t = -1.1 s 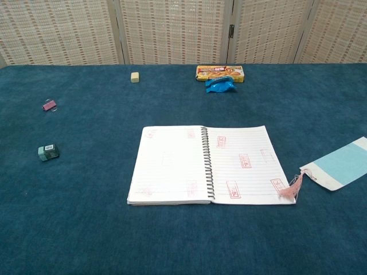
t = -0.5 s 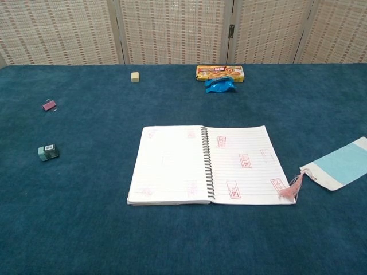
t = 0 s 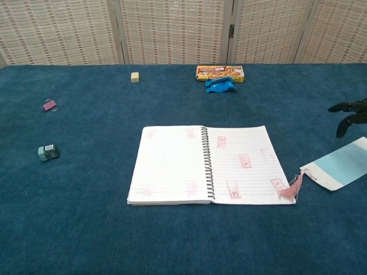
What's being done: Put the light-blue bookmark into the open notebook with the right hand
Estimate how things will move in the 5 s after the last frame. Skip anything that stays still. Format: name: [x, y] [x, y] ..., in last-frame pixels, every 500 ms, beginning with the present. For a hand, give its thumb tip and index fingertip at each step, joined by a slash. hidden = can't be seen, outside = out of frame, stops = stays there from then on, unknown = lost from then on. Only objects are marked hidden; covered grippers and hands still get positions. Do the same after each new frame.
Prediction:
light-blue bookmark with pink tassel: [346, 163] [346, 163] [346, 163] [347, 164] [348, 162] [331, 150] [271, 154] [261, 174] [253, 178] [237, 171] [230, 166]
right robot hand: [366, 171]/[339, 137] [366, 182]/[331, 148] [365, 187]/[323, 153] [361, 188]/[321, 156] [357, 183]/[324, 156] [341, 171]/[308, 143] [290, 174]/[246, 146] [283, 188]/[237, 168] [274, 188]/[231, 175] [256, 178]/[217, 169] [248, 172]/[210, 166]

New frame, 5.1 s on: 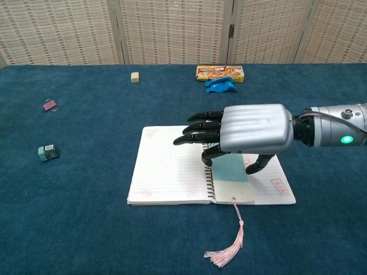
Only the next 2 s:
right robot hand: [247, 171]/[209, 166] [247, 174]/[210, 167] [245, 172]/[209, 167] [248, 173]/[208, 165] [249, 168]/[202, 156]

